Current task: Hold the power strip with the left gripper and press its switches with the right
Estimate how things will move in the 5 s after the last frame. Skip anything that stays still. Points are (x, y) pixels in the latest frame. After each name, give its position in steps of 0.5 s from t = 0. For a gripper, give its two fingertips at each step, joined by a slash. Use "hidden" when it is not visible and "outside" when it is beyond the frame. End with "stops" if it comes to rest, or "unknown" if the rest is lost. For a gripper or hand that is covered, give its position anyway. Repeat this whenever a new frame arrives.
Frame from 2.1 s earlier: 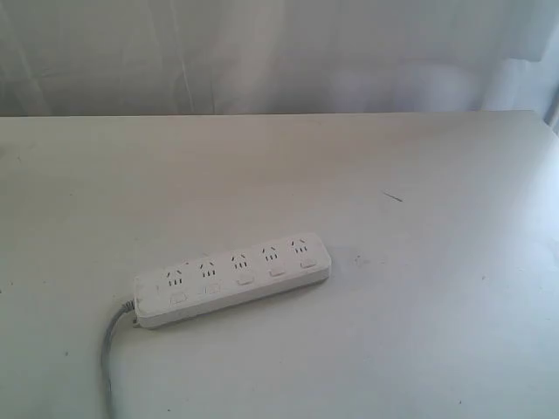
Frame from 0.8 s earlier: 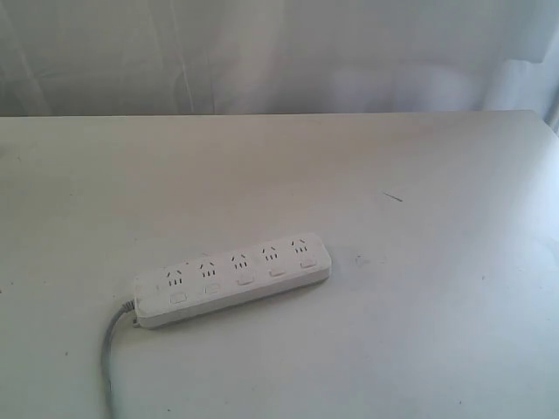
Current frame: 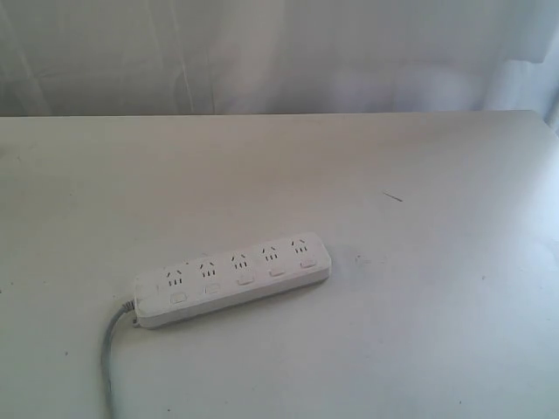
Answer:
robot's left gripper: outside outside outside outside (14, 169)/(17, 174) (103, 242)/(103, 248) (150, 217)/(151, 222) (186, 221)/(187, 228) (188, 186)/(202, 267) (185, 197)/(199, 271) (204, 205)/(219, 274)

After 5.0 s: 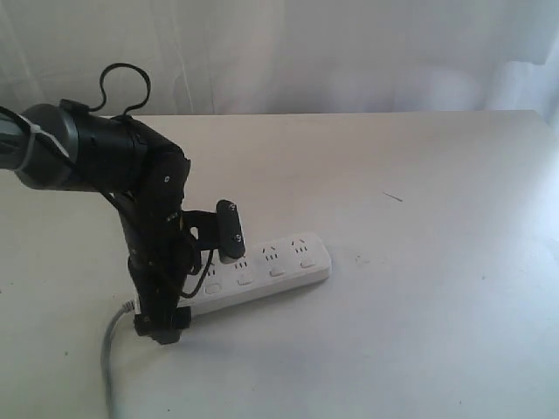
white power strip: (232, 280) (232, 280) (232, 279) (236, 287) (242, 297) (281, 336) (297, 344) (292, 338) (286, 333) (280, 328) (280, 328)
robot's left gripper: (204, 205)/(219, 274) (209, 194)/(230, 261) (200, 193)/(225, 257) (201, 215)/(217, 266) (215, 221)/(221, 277) (270, 250)/(256, 315) (284, 202)/(297, 265) (261, 241)/(266, 306) (250, 236)/(258, 300) stops

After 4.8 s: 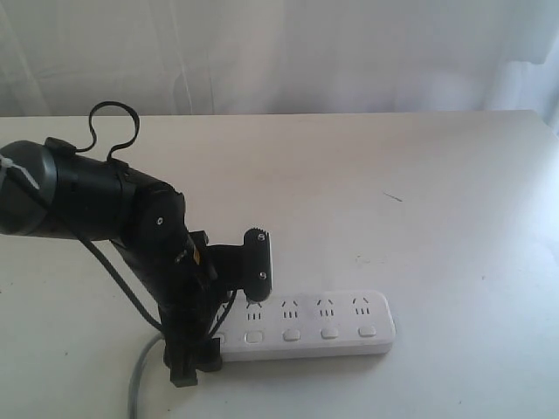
white power strip: (280, 328) (280, 328) (280, 328) (280, 328) (278, 330) (272, 333) (272, 333) (271, 334) (270, 336) stops
robot's left gripper: (250, 235)/(258, 299) (250, 236)/(257, 300) (249, 237)/(256, 301) (249, 237)/(256, 301) (247, 240)/(252, 305) (245, 243)/(248, 308) (244, 243)/(247, 308) (244, 243)/(247, 308) (243, 244)/(246, 310) (241, 247)/(243, 313) (241, 248)/(243, 313)
robot's right gripper: outside outside (403, 201)/(403, 201) (320, 326)/(320, 326) (284, 314)/(284, 314) (285, 333)/(285, 333) (271, 333)/(271, 332) (281, 338)/(281, 338) (277, 290)/(277, 290) (308, 321)/(308, 321) (315, 338)/(315, 338)

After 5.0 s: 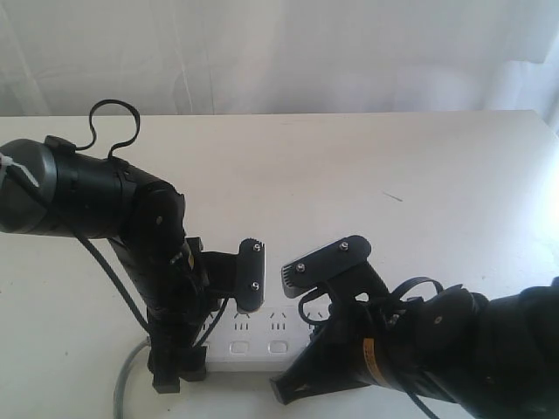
robot's right gripper: (315, 338)/(315, 338) (315, 335)/(315, 335) (312, 335)/(312, 335) (303, 330)/(303, 330) (307, 336)/(307, 336) (316, 348)/(316, 347) (318, 349)/(318, 349) (329, 299)/(329, 299) (350, 335)/(350, 335) (354, 329)/(354, 329) (350, 333)/(350, 332)

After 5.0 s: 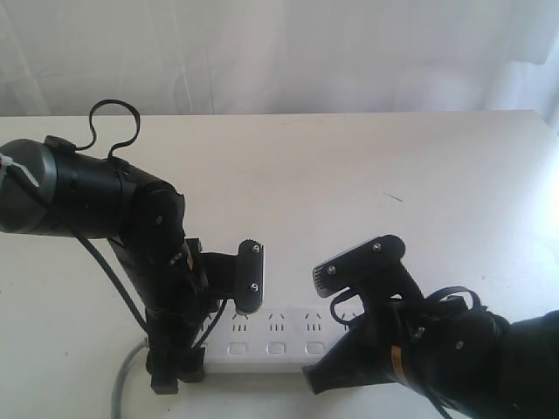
robot's right gripper: (350, 333)/(350, 332) (348, 334)/(348, 334) (338, 327)/(338, 327) (341, 335)/(341, 335) (339, 331)/(339, 331) (350, 342)/(350, 342) (345, 333)/(345, 333) (346, 338)/(346, 338) (352, 346)/(352, 346) (354, 341)/(355, 341) (369, 223)/(369, 223)

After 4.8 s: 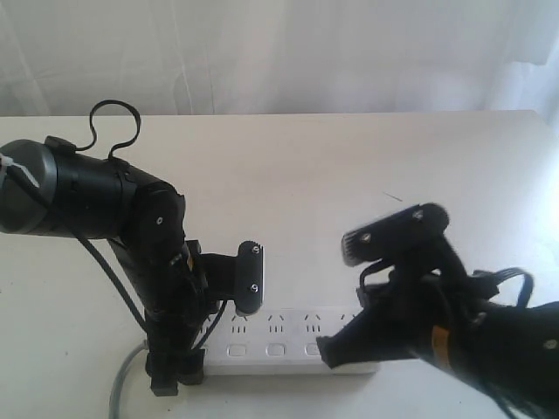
robot's left gripper: (239, 250)/(240, 316) (238, 245)/(240, 324) (237, 201)/(239, 286) (204, 110)/(223, 186) (131, 99)/(133, 104) outside outside outside outside outside outside
robot's right gripper: (357, 288)/(357, 288) (392, 182)/(392, 182) (393, 181)/(393, 181) (392, 182)/(392, 182) (392, 182)/(392, 182) (393, 182)/(393, 182) (469, 154)/(470, 154) outside outside outside outside

